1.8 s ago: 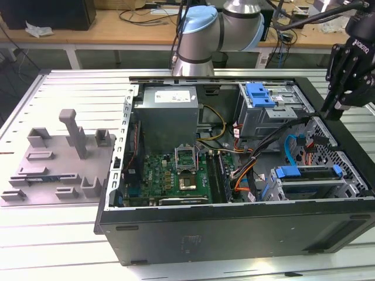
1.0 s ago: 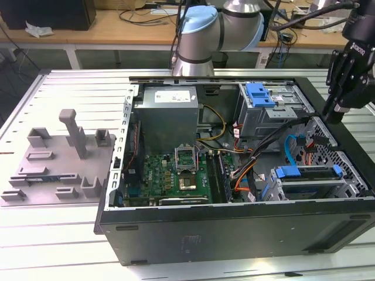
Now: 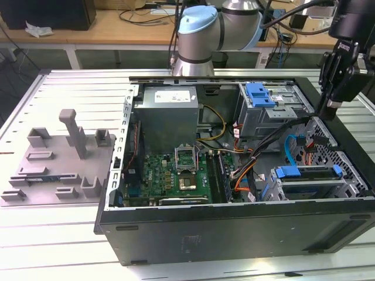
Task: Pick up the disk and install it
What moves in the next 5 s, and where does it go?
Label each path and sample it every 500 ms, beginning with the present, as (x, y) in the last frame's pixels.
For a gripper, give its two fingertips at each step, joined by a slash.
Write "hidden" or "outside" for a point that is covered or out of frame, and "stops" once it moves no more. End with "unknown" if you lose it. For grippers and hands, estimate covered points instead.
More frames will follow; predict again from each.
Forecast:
gripper: (323, 113)/(326, 118) (322, 113)/(327, 119) (322, 114)/(327, 120) (320, 116)/(324, 121) (322, 118)/(327, 124) (321, 121)/(326, 127) (321, 123)/(326, 128) (322, 126)/(327, 132) (322, 128)/(328, 134) (321, 129)/(326, 135) (320, 130)/(325, 136)

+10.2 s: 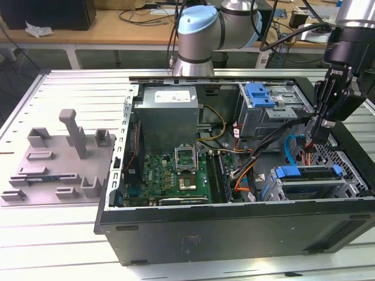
black SATA power connector: (319, 140) (317, 140) (315, 141) (315, 142) (317, 143) (319, 145) (319, 146) (319, 148) (320, 150) stops
gripper: (319, 137)/(320, 139) (317, 137)/(318, 139) (315, 138)/(316, 139) (315, 139)/(316, 140) (317, 139)/(318, 141) (319, 141)/(320, 143) (320, 143)/(322, 145) (321, 145)/(322, 146) (321, 146)/(322, 148) (320, 147)/(321, 149) (319, 148)/(320, 150)

